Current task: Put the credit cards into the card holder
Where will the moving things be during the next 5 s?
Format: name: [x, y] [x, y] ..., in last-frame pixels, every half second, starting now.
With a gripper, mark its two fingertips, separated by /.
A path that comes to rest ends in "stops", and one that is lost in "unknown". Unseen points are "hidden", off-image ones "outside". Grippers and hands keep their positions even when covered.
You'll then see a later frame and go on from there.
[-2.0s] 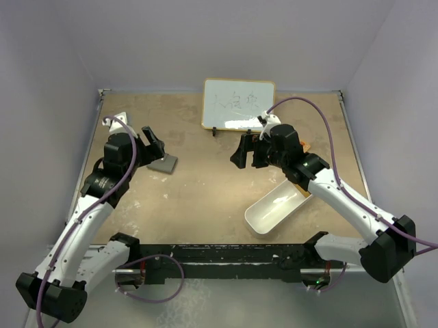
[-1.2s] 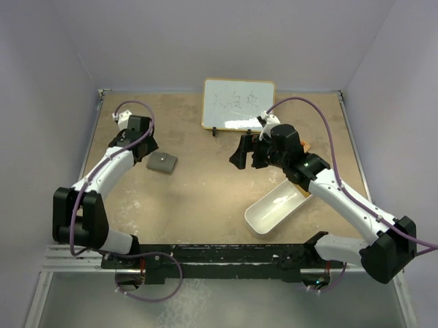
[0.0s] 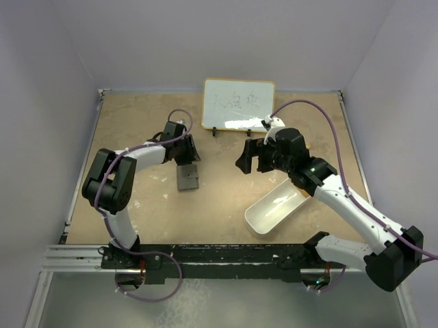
grey card holder with blue sleeves: [188, 177] [192, 182] [196, 186] [201, 192] [209, 199] [214, 203] [214, 203] [216, 202] stops
robot's left gripper: [192, 162]/[199, 159] [176, 161]/[185, 158] [177, 179]/[183, 177] [196, 189]/[200, 187] [201, 197]/[205, 194] stops
robot's right gripper: [237, 162]/[257, 158] [234, 166]/[249, 164] [225, 171]/[236, 170] [218, 178]/[226, 177] [213, 192]/[221, 190] [212, 201]/[219, 199] [211, 199]/[217, 197] [218, 196]/[218, 196] [216, 195]/[219, 194] [216, 200]/[221, 198] [217, 199]/[219, 199]

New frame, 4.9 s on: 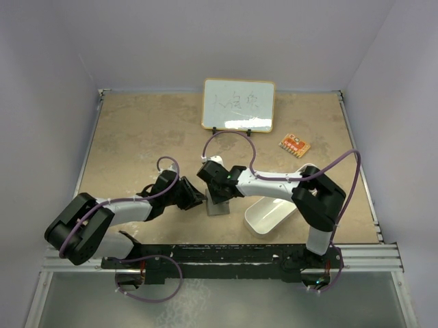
grey card holder with blue sleeves: [218, 202] [218, 202] [210, 202] [205, 202] [201, 202] [200, 202] [201, 201] [201, 200] [207, 199] [206, 200] [203, 200]
robot's left gripper: [202, 200]/[206, 197] [202, 200]/[206, 197] [197, 199]/[202, 195] [187, 191]/[195, 186] [185, 193]/[194, 188] [186, 195]/[192, 191] [188, 197]/[189, 196] [189, 196]/[191, 195] [191, 195]/[191, 194] [194, 194]/[195, 194] [195, 194]/[195, 194]
robot's right gripper: [216, 200]/[220, 198] [219, 198]/[219, 198] [216, 195]/[216, 195] [207, 194]/[207, 194] [203, 190]/[203, 190] [203, 189]/[203, 189] [209, 189]/[209, 189] [210, 186]/[210, 186] [218, 186]/[218, 186] [221, 178]/[230, 177] [206, 189]/[217, 185]

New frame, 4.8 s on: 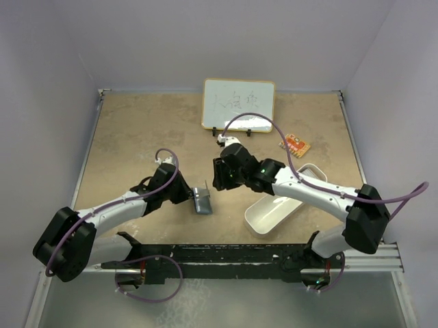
grey card holder with blue sleeves: [203, 200] [204, 200] [206, 199] [208, 198] [210, 197] [212, 198] stops
robot's left gripper: [194, 194]/[195, 194] [196, 194]/[196, 194] [192, 195]/[194, 194] [191, 193]/[198, 190] [197, 193]/[204, 190] stops
robot's right gripper: [214, 184]/[222, 181] [204, 197]/[216, 193] [215, 197]/[215, 197] [220, 197]/[220, 197] [217, 195]/[218, 195] [221, 196]/[221, 196] [224, 199]/[224, 199] [224, 197]/[225, 197] [221, 192]/[231, 190] [210, 192]/[217, 190] [206, 200]/[213, 199]

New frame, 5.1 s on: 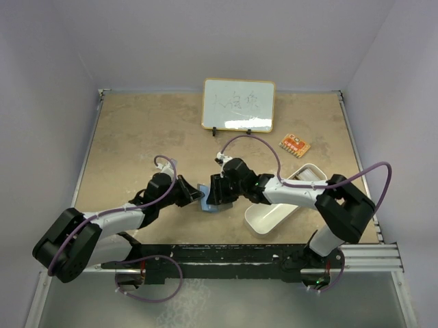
robot's left gripper: [203, 194]/[203, 194] [202, 194]/[203, 194] [202, 194]/[203, 194] [201, 195]/[202, 194] [200, 194]/[201, 194] [201, 189]/[202, 189] [201, 190]/[202, 189] [195, 192]/[200, 190] [194, 195]/[199, 192] [194, 196]/[198, 194] [196, 193]/[197, 192]
robot's right gripper: [207, 202]/[215, 200] [205, 204]/[216, 201] [204, 204]/[216, 202] [207, 203]/[217, 201] [217, 199]/[228, 197] [215, 188]/[223, 187] [209, 196]/[217, 194] [208, 197]/[218, 194] [206, 197]/[216, 195] [204, 200]/[214, 197] [208, 200]/[219, 194]

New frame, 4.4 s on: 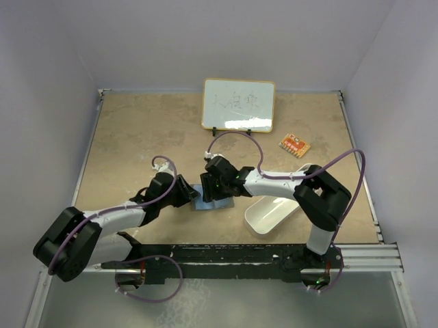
grey card holder with blue sleeves: [213, 197] [212, 198] [210, 200] [210, 201] [210, 204] stops
gold credit card with black stripe: hidden hidden hidden [302, 187] [302, 187] [301, 185] [304, 182] [304, 182] [305, 180] [308, 178] [307, 175]
white oblong tray: [285, 200] [285, 200] [285, 200] [285, 200] [285, 199] [284, 196] [286, 193] [286, 193] [288, 192] [291, 191] [292, 190]
robot's right gripper: [204, 199]/[215, 196] [208, 201]/[218, 196] [237, 175]/[249, 167] [280, 176]/[293, 165] [294, 184]/[306, 174] [301, 182]/[310, 174] [304, 178]/[308, 174] [305, 178]/[308, 174] [306, 177]/[308, 175] [307, 175]/[307, 175] [307, 170]/[307, 170]

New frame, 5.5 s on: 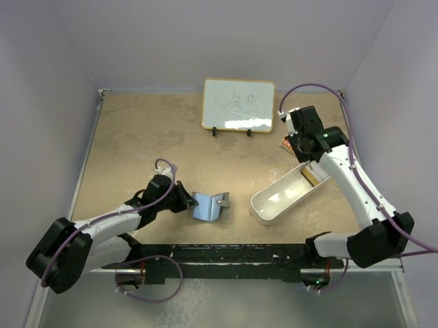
grey card holder with blue sleeves: [210, 206] [209, 200] [208, 197] [207, 196] [207, 196] [206, 197] [205, 197] [204, 197] [202, 197] stops
gold credit card with black stripe: [302, 154] [250, 154] [219, 177] [218, 187] [222, 191] [222, 191] [222, 192] [222, 189] [220, 185] [214, 185] [208, 183]
robot's left gripper: [196, 203]/[197, 202] [196, 196]/[196, 195] [194, 193]/[195, 193] [183, 197]/[186, 195] [182, 188]/[187, 185] [200, 181]/[202, 180] [193, 196]/[194, 196] [193, 193]/[196, 192] [197, 186]/[200, 184] [200, 179]/[204, 176] [193, 186]/[197, 183]
robot's right gripper: [304, 155]/[304, 155] [250, 152]/[250, 152] [215, 175]/[215, 175] [222, 189]/[222, 189] [223, 188]/[223, 188] [223, 187]/[223, 187] [223, 189]/[223, 189] [224, 186]/[224, 186] [222, 182]/[222, 182] [217, 184]/[217, 184] [210, 179]/[210, 179]

